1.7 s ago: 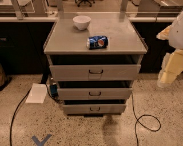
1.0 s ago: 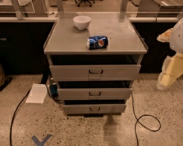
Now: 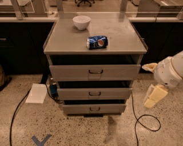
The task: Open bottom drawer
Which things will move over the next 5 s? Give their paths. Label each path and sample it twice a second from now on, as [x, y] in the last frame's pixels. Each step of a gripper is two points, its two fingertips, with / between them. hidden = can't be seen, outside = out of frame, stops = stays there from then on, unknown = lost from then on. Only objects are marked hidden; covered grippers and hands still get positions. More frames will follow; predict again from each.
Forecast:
robot gripper: [143, 67]/[146, 106] [128, 82]/[132, 118] [122, 91]/[125, 126] [119, 95]/[121, 130] [116, 97]/[116, 130] [112, 99]/[111, 130] [111, 101]/[109, 130] [111, 104]/[109, 132] [110, 108]/[108, 135] [107, 110]/[104, 135] [104, 111]/[101, 134]

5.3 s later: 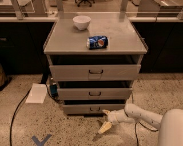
robot gripper: [103, 111]/[99, 133] [104, 108]/[100, 129] [105, 106]/[101, 126] [106, 104]/[102, 123] [106, 103]/[102, 121] [105, 102]/[101, 120] [104, 101]/[101, 119] [103, 101]/[99, 119] [102, 102]/[99, 120] [102, 103]/[99, 121] [102, 105]/[99, 123]

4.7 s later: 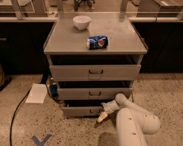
robot gripper: [102, 104]/[98, 121] [102, 106]/[99, 124] [103, 108]/[100, 127] [103, 108]/[100, 128] [102, 106]/[99, 125] [101, 105]/[99, 123] [100, 106]/[98, 124] [102, 108]/[99, 126] [105, 108]/[102, 125] [104, 109]/[101, 127] [103, 110]/[101, 128]

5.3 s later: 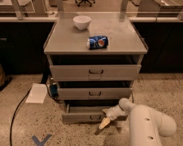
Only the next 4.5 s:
gray drawer with black handle: [95, 112] [95, 114] [95, 115] [95, 117] [95, 118] [95, 120] [95, 120] [95, 121] stops
robot gripper: [103, 110]/[100, 128] [103, 112]/[101, 130] [103, 114]/[101, 131] [103, 116]/[101, 133] [104, 118]/[102, 135] [104, 121]/[102, 138] [104, 124]/[102, 142] [105, 127]/[103, 145] [107, 129]/[104, 145] [107, 129]/[104, 145]

